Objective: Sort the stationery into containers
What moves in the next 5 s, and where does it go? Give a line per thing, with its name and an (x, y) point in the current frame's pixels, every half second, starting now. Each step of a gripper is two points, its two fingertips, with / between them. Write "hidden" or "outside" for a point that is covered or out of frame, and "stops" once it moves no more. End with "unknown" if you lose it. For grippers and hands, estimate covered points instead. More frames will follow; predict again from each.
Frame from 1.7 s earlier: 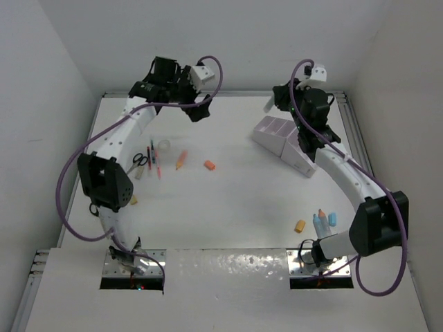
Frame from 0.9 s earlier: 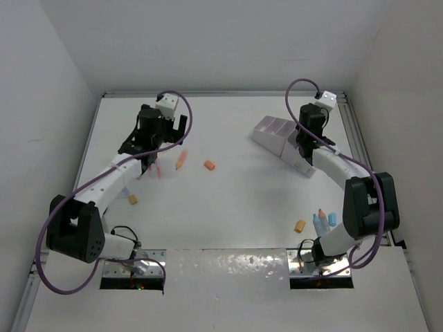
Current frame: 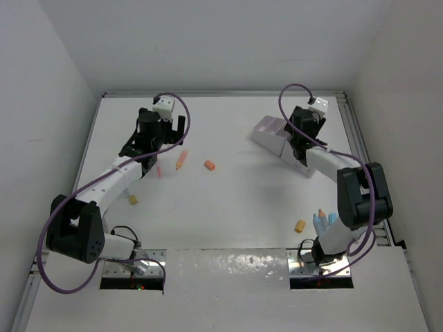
orange highlighter body: (181, 160) (181, 160) (181, 160) (181, 160) (182, 160) (187, 160) (191, 157) (194, 154) (193, 154) (191, 149) (162, 135)
robot's left gripper: (154, 123)/(180, 129) (172, 127)/(187, 136) (180, 126)/(182, 143) (187, 141)/(178, 157) (189, 147)/(179, 162) (193, 153)/(187, 163) (195, 151)/(191, 162) (193, 153)/(192, 157) (194, 153)/(194, 161) (194, 156)/(194, 160) (150, 122)/(154, 124)
robot's right gripper: (294, 121)/(309, 128) (279, 109)/(294, 110) (259, 130)/(273, 129) (260, 139)/(274, 138) (260, 140)/(274, 140) (260, 141)/(274, 141) (260, 143)/(275, 142) (262, 144)/(277, 143) (257, 149)/(272, 147) (258, 150)/(272, 148) (212, 137)/(224, 131)

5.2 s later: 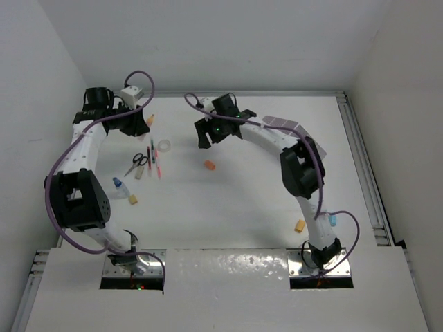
orange highlighter body: (146, 127) (150, 136) (152, 138) (166, 138) (186, 140) (195, 149) (200, 155) (203, 161) (206, 163) (216, 156) (218, 149)
orange highlighter cap: (209, 165) (209, 165) (211, 165) (222, 147) (249, 115) (283, 120) (281, 130) (275, 139) (257, 138) (225, 113) (219, 116)
robot's left gripper: (146, 128)/(150, 130) (148, 137)/(151, 138) (148, 140)/(152, 141) (165, 142)/(168, 144) (189, 142)/(192, 146) (194, 147)/(197, 151) (201, 154)/(203, 158) (204, 159)/(206, 164) (209, 162)/(211, 167) (218, 153)/(219, 157) (220, 148)/(221, 152)
robot's right gripper: (201, 146)/(213, 138) (206, 165)/(215, 159) (208, 164)/(210, 163) (214, 142)/(217, 141) (240, 109)/(243, 108) (282, 111)/(286, 109) (277, 124)/(280, 123) (275, 136)/(279, 136) (257, 127)/(260, 126) (220, 107)/(222, 104) (218, 111)/(218, 107)

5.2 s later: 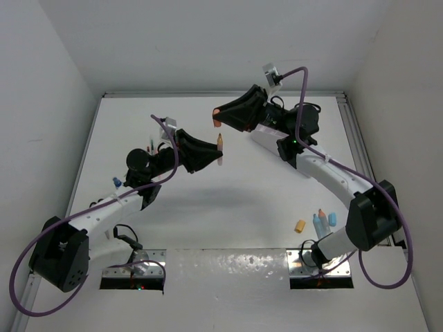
orange highlighter body: (220, 149) (219, 147) (218, 147) (217, 145) (217, 144) (216, 146) (215, 149) (215, 152) (213, 148) (211, 143) (211, 140)
orange highlighter cap: (217, 118) (215, 122) (215, 125) (215, 126) (215, 127) (216, 130) (216, 133) (215, 136) (211, 132) (208, 129) (207, 127)
robot's left gripper: (221, 147)/(222, 152) (219, 145)/(221, 149) (218, 144)/(220, 148) (217, 143)/(218, 147) (217, 139)/(218, 143) (215, 142)/(216, 146) (216, 144)/(216, 149) (215, 147)/(216, 151) (215, 143)/(215, 148) (214, 141)/(214, 147) (210, 133)/(211, 140)
robot's right gripper: (214, 113)/(214, 110) (212, 117)/(211, 114) (211, 121)/(211, 118) (212, 121)/(211, 119) (212, 123)/(212, 120) (214, 128)/(214, 124) (211, 133)/(212, 129) (213, 137)/(214, 134) (206, 143)/(207, 136) (207, 146)/(209, 134) (214, 160)/(218, 143)

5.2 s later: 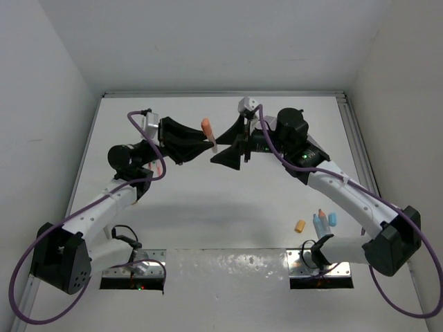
orange highlighter body: (210, 139) (212, 137) (212, 134) (218, 133) (219, 135) (220, 137) (220, 138) (218, 139) (217, 140) (222, 132) (233, 116)
orange highlighter cap: (206, 126) (208, 124) (208, 122) (215, 121) (216, 123) (217, 125) (218, 127) (215, 128) (213, 129) (221, 121) (238, 106)
robot's left gripper: (212, 135)/(213, 142) (216, 137)/(217, 144) (216, 135)/(217, 142) (209, 125)/(217, 146) (212, 116)/(222, 128) (219, 123)/(223, 126) (219, 124)/(222, 127) (216, 125)/(220, 128) (216, 128)/(219, 132) (215, 128)/(219, 132) (213, 130)/(219, 136)
robot's right gripper: (211, 157)/(215, 141) (206, 155)/(207, 144) (204, 152)/(206, 146) (213, 147)/(218, 143) (212, 148)/(217, 145) (213, 147)/(218, 144) (213, 145)/(219, 142) (212, 145)/(217, 141) (210, 145)/(216, 142) (211, 144)/(217, 140) (214, 132)/(219, 129)

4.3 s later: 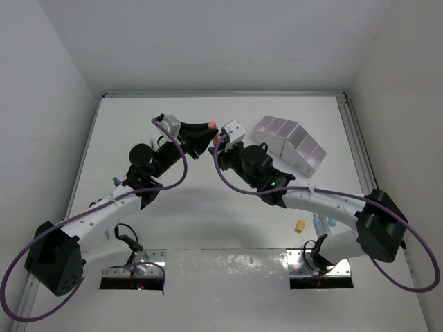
orange highlighter body: (217, 140) (228, 124) (238, 108) (237, 111) (225, 120) (215, 128) (210, 130) (203, 136) (205, 145) (208, 154) (207, 156)
orange highlighter cap: (213, 128) (230, 113) (247, 98) (244, 101) (230, 111) (216, 119) (212, 119) (206, 123) (209, 132) (213, 141) (212, 143)
robot's left gripper: (216, 128)/(219, 132) (216, 128)/(219, 132) (216, 145)/(222, 154) (210, 139)/(214, 149) (208, 122)/(215, 132) (209, 118)/(219, 130) (215, 126)/(218, 130) (203, 127)/(205, 130) (214, 147)/(214, 151) stops
robot's right gripper: (210, 145)/(216, 141) (210, 144)/(216, 140) (221, 110)/(227, 108) (220, 115)/(225, 112) (208, 133)/(213, 130) (201, 138)/(207, 135) (200, 140)/(206, 136) (215, 157)/(232, 137) (224, 138)/(233, 123) (212, 137)/(217, 121) (210, 136)/(210, 134)

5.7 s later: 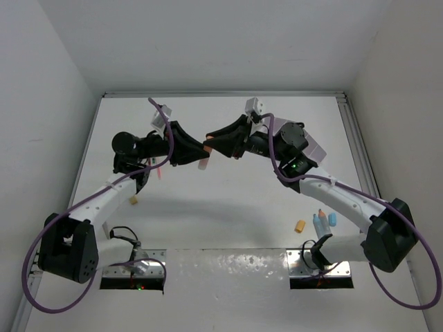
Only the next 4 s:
orange highlighter body: (205, 156) (206, 156) (207, 156) (209, 157) (210, 156) (211, 188) (202, 214) stops
orange highlighter cap: (209, 144) (210, 143) (211, 143) (214, 143) (215, 143) (216, 144) (224, 146) (231, 170) (223, 185)
robot's left gripper: (209, 148)/(209, 151) (209, 149)/(209, 153) (212, 149)/(211, 153) (214, 150)/(214, 154) (215, 149)/(215, 153) (215, 147)/(217, 156) (207, 142)/(212, 154) (193, 151)/(200, 161) (176, 143)/(187, 151)
robot's right gripper: (204, 142)/(205, 139) (203, 144)/(204, 140) (202, 146)/(204, 139) (205, 146)/(206, 142) (206, 146)/(207, 142) (207, 148)/(208, 144) (221, 147)/(223, 144) (228, 174)/(230, 172) (218, 188)/(223, 187)

